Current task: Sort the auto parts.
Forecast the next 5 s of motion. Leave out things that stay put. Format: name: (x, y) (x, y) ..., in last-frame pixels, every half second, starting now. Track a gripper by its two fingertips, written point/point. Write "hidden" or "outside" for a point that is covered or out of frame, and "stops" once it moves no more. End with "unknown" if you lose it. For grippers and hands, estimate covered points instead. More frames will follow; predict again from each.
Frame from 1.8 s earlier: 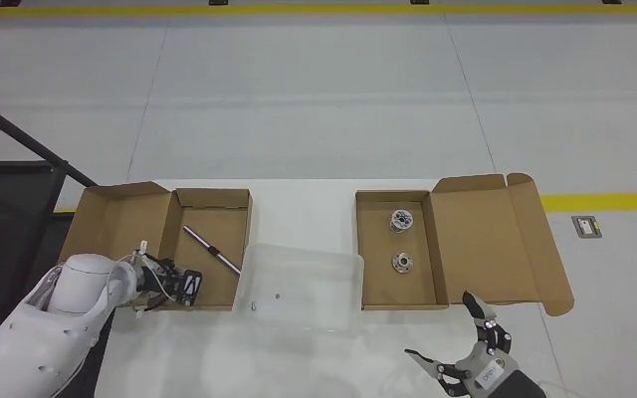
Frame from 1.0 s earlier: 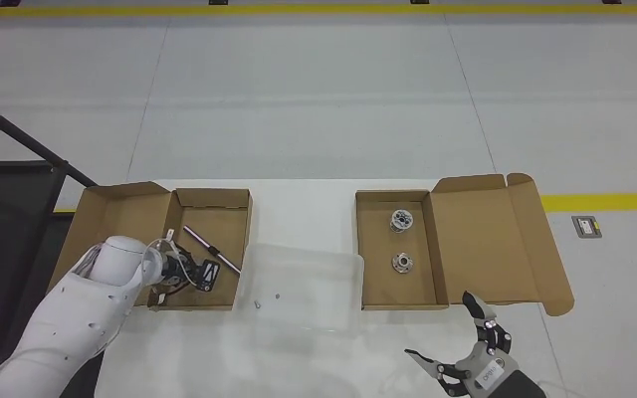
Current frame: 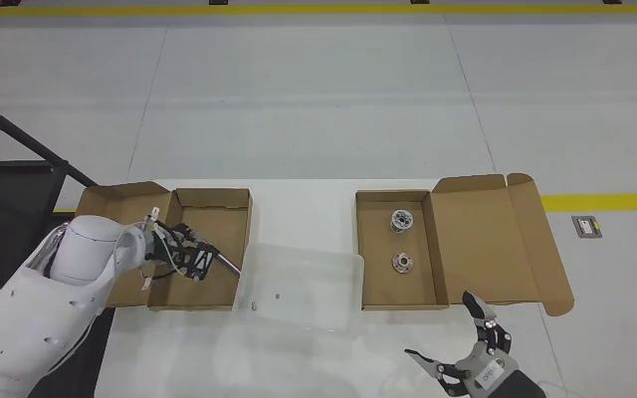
robot's left gripper: (205, 232)/(197, 252) (250, 261)/(221, 283) (296, 265)/(243, 284) (305, 286)/(250, 303) (301, 294)/(246, 308) (303, 297)/(249, 312) (298, 295)/(246, 317) (287, 296)/(248, 315) (278, 297)/(253, 309) (275, 295)/(250, 304) (276, 291)/(253, 299)

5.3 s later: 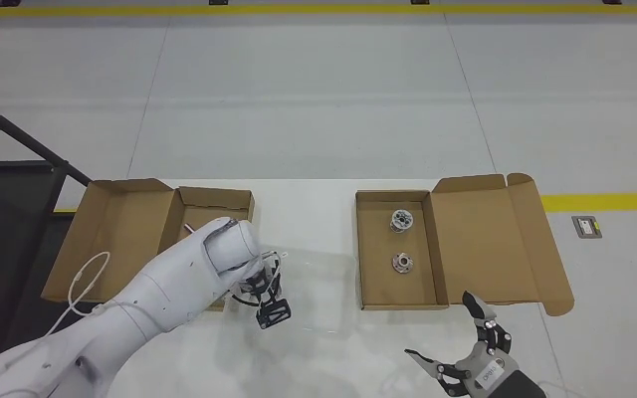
robot's left gripper: (282, 285)/(257, 297) (271, 292)/(246, 300) (271, 291)/(247, 298) (282, 283)/(235, 297) (290, 277)/(239, 297) (285, 284)/(235, 299) (276, 291)/(249, 299) (272, 290)/(245, 299) (271, 291)/(243, 300) (265, 292)/(239, 302) (273, 287)/(246, 295)

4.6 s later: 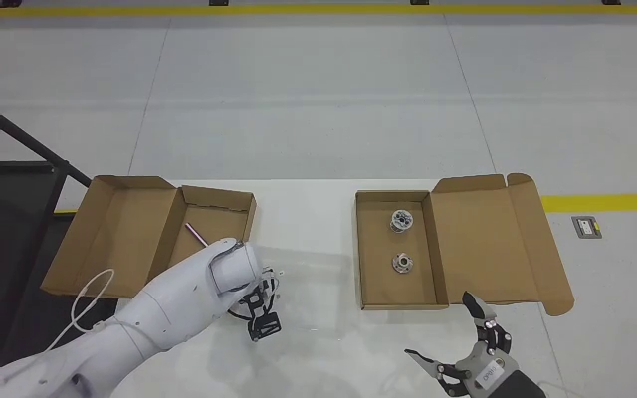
robot's left gripper: (266, 292)/(240, 302) (274, 285)/(247, 294) (293, 272)/(265, 286) (276, 273)/(243, 306) (268, 249)/(237, 300) (277, 244)/(259, 303) (273, 251)/(259, 310) (258, 257)/(248, 316) (250, 258)/(248, 309) (252, 273)/(249, 307) (254, 275)/(248, 310)
robot's right gripper: (403, 355)/(471, 290) (403, 355)/(471, 290) (396, 352)/(463, 284) (376, 340)/(438, 268) stops

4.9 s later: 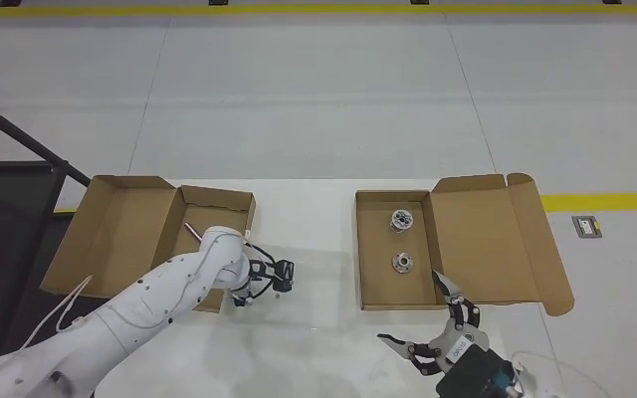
robot's left gripper: (254, 274)/(248, 309) (253, 279)/(247, 308) (250, 280)/(242, 306) (250, 283)/(245, 299) (251, 285)/(251, 286) (255, 287)/(255, 287) (256, 285)/(248, 305) (248, 289)/(242, 305) (249, 292)/(245, 302) (252, 293)/(252, 294) (243, 286)/(240, 295)

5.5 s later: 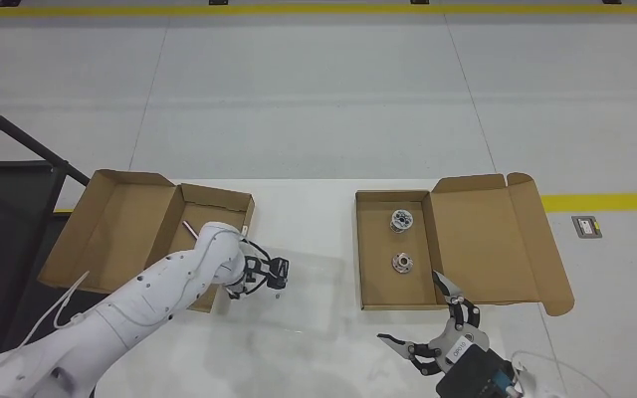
robot's left gripper: (247, 278)/(243, 295) (245, 275)/(241, 292) (249, 278)/(246, 296) (245, 281)/(241, 297) (245, 282)/(240, 298) (243, 284)/(238, 299) (243, 290)/(238, 304) (247, 289)/(242, 302) (251, 280)/(246, 296) stops

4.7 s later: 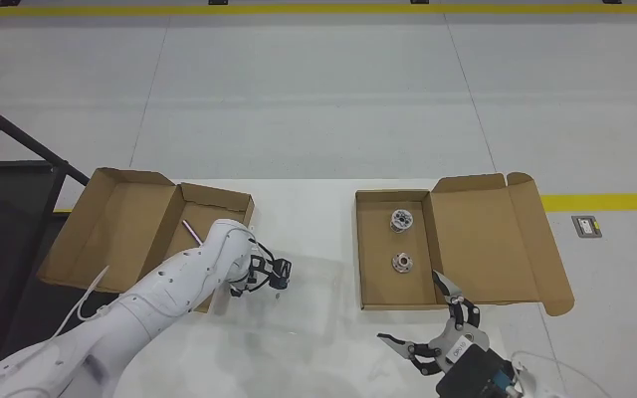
robot's left gripper: (248, 279)/(244, 293) (250, 276)/(246, 290) (250, 275)/(245, 292) (253, 276)/(246, 300) (251, 279)/(246, 298) (251, 280)/(249, 288) (252, 276)/(246, 298) (253, 278)/(248, 298) (252, 281)/(248, 297) (251, 287)/(251, 288) (259, 284)/(258, 285)

